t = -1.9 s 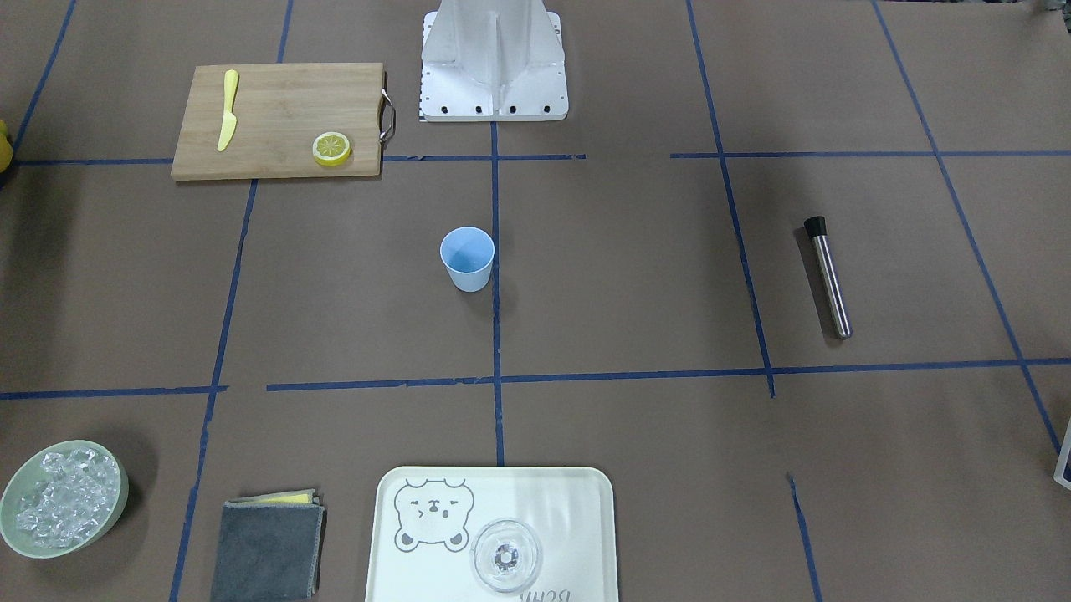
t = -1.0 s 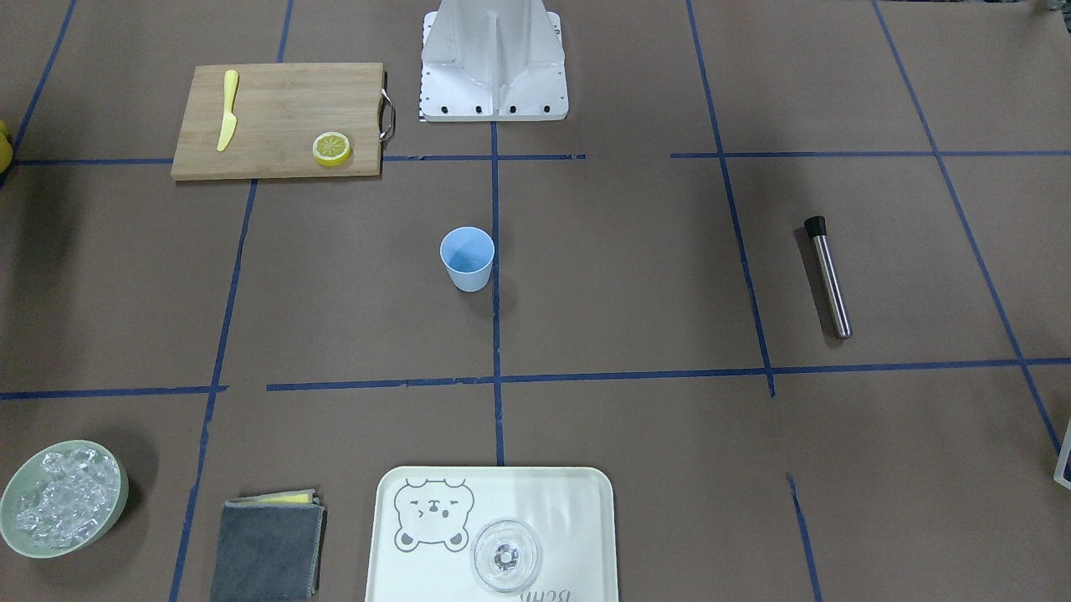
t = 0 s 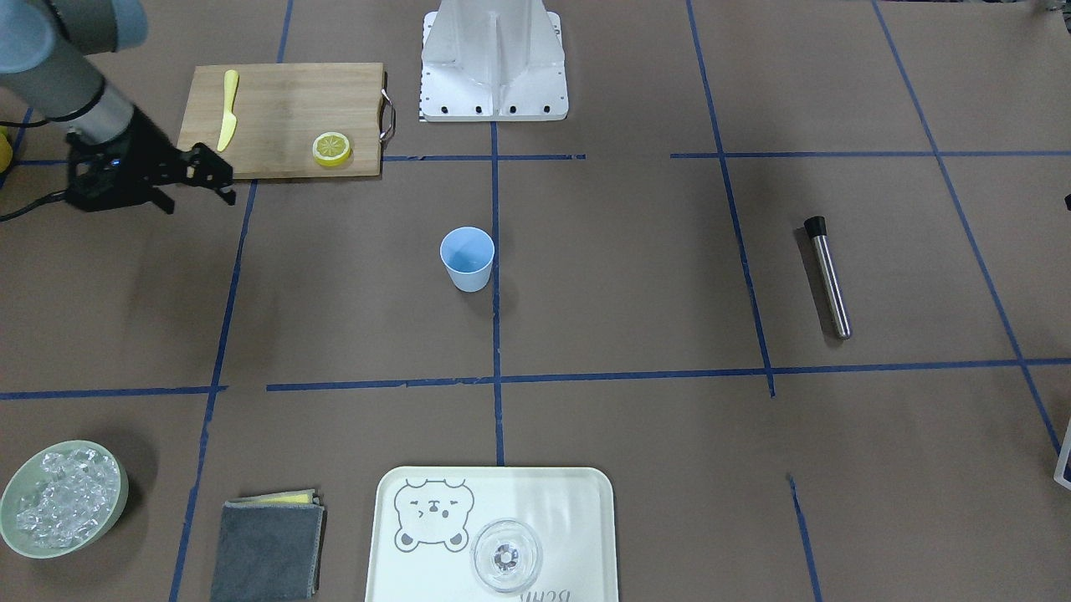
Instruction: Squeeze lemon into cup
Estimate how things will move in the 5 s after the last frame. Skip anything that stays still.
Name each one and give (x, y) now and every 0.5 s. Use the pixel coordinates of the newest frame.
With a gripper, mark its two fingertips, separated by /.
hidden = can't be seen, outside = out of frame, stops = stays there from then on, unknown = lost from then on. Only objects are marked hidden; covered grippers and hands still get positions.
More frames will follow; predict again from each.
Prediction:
robot's right gripper: (235, 200)/(178, 208) (339, 154)/(288, 157) (356, 134)/(304, 132) (357, 138)/(306, 136) (354, 143)/(307, 140) (351, 147)/(306, 144) (344, 151)/(309, 148) (337, 150)/(309, 148) (331, 148)/(312, 147) (327, 137)/(308, 135) (326, 132)/(306, 130)

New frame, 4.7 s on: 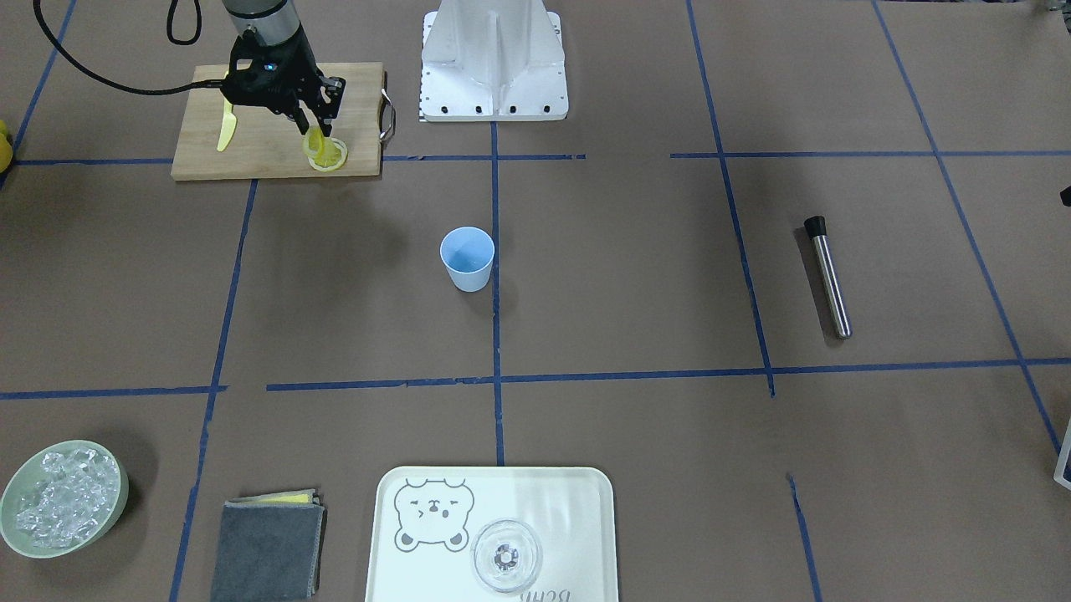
yellow lemon slice: (315, 139) (359, 171) (403, 204) (443, 233) (449, 234) (456, 239) (463, 251) (469, 264) stops
robot's left gripper: outside/(1062, 202) outside/(1060, 199) outside/(1059, 199) outside/(1059, 199) outside/(1056, 197) outside/(1056, 196) outside/(1055, 197) (1034, 257)/(976, 244) (912, 298)/(859, 292) (865, 306)/(817, 299) (844, 307)/(827, 304)
robot's right gripper: (326, 134)/(306, 132) (344, 132)/(324, 131) (412, 174)/(390, 172) (459, 226)/(434, 223) (468, 233)/(438, 229) (476, 233)/(436, 227) (485, 229)/(429, 221) (443, 221)/(383, 213) (340, 234)/(275, 224) (321, 238)/(255, 229) (319, 239)/(254, 230)

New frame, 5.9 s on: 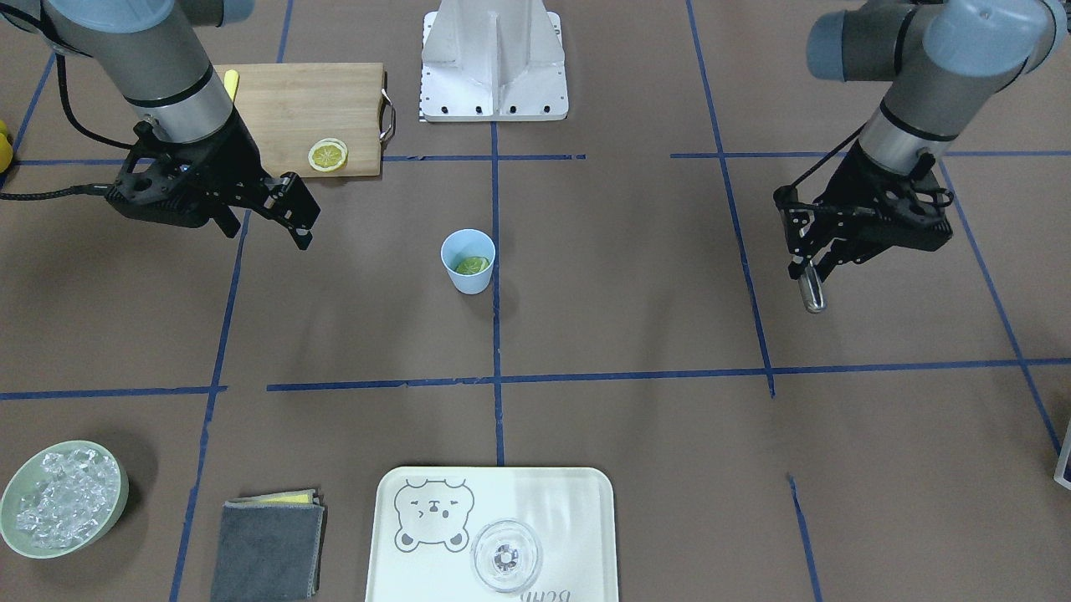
steel muddler with black tip: (800, 251) (653, 224) (538, 208) (505, 225) (472, 241) (460, 249) (458, 254) (456, 258) (452, 240) (448, 217) (569, 261)
robot's left gripper: (814, 279)/(793, 276) (666, 235)/(643, 226) (537, 225)/(513, 214) (501, 245)/(478, 235) (471, 254)/(449, 245) (456, 249)/(435, 240) (454, 260)/(434, 251) (456, 267)/(436, 259) (458, 268)/(438, 260) (446, 228)/(424, 218) (550, 244)/(525, 235)
robot's right gripper: (304, 244)/(238, 234) (280, 252)/(211, 242) (253, 261)/(183, 251) (245, 262)/(174, 252) (243, 261)/(173, 251) (243, 261)/(172, 251) (241, 261)/(171, 251) (241, 261)/(170, 251) (242, 261)/(171, 251) (241, 261)/(170, 251) (211, 266)/(138, 257)

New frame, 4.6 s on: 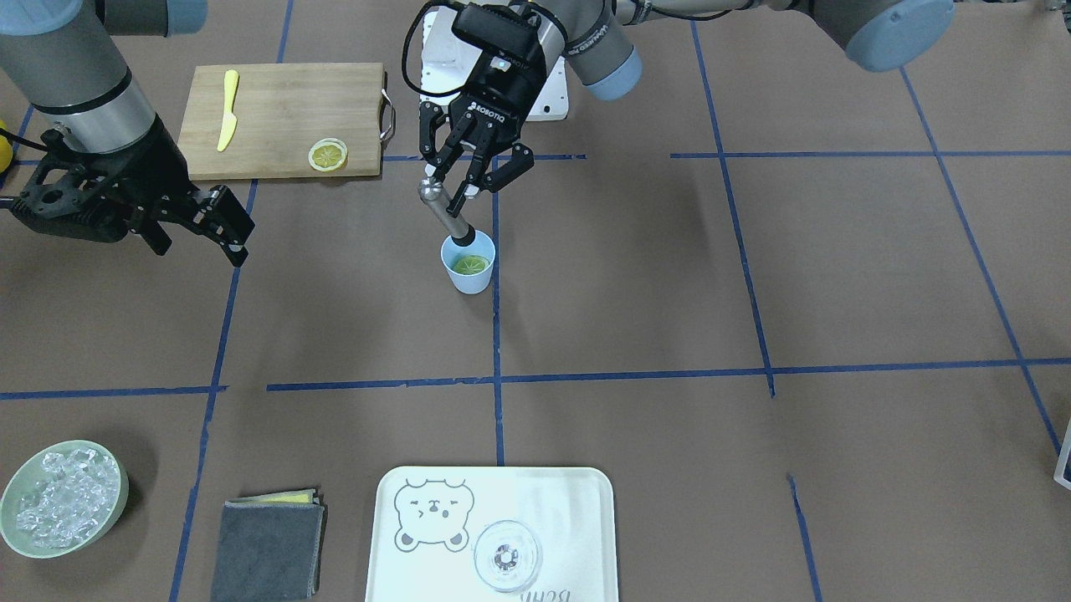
steel muddler with black tip: (447, 212) (599, 273) (713, 287) (796, 265) (855, 253) (848, 268) (841, 275) (832, 276) (827, 276) stops
robot's left gripper: (449, 219)/(427, 208) (589, 262)/(564, 254) (812, 345)/(786, 338) (886, 311)/(864, 307) (866, 283)/(847, 285) (857, 300)/(840, 301) (857, 307)/(840, 308) (847, 307)/(830, 308) (837, 303)/(815, 303) (879, 290)/(823, 285) outside/(1037, 267)
robot's right gripper: (240, 261)/(169, 251) (190, 268)/(115, 260) (87, 277)/(5, 272) (69, 273)/outside (75, 268)/outside (77, 267)/outside (78, 269)/(2, 268) (80, 264)/(6, 265) (80, 264)/(7, 265) (70, 265)/outside (23, 266)/outside

